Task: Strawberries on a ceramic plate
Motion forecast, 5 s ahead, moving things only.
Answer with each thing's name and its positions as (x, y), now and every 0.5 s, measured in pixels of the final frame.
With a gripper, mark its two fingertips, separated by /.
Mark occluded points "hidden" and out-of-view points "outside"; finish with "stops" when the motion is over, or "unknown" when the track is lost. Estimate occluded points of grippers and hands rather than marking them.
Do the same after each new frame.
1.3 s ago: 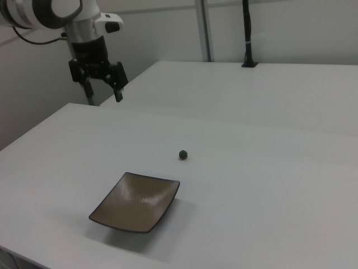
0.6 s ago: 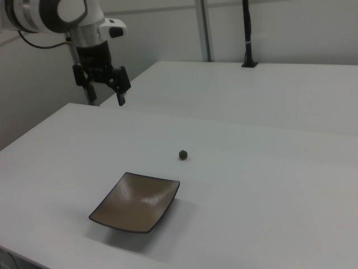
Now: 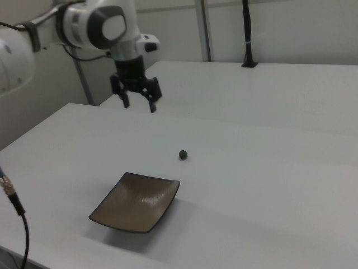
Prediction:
small strawberry: (183, 155) (183, 155) (183, 155) (183, 155) (183, 155) (183, 155) (179, 148) (175, 140) (165, 134) (143, 133) (124, 135)
gripper: (153, 112)/(129, 107) (179, 125)/(156, 120) (188, 139)/(167, 135) (193, 147)/(172, 143) (194, 151)/(174, 147) (192, 154)/(177, 152) (188, 154)/(181, 153) (187, 149)/(179, 148) (172, 128)/(164, 127) (151, 117)/(142, 116) (131, 136)/(122, 135)

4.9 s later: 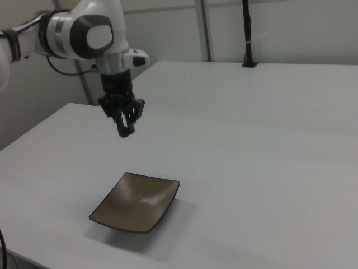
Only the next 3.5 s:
small strawberry: (124, 132) (127, 159) (129, 182) (132, 190) (134, 197) (136, 202) stops
gripper: (132, 133)/(123, 132) (128, 165)/(119, 163) (137, 185)/(129, 183) (142, 197)/(134, 195) (145, 199)/(133, 196) (151, 185)/(129, 178) (137, 104)/(113, 99) (132, 92)/(108, 83)

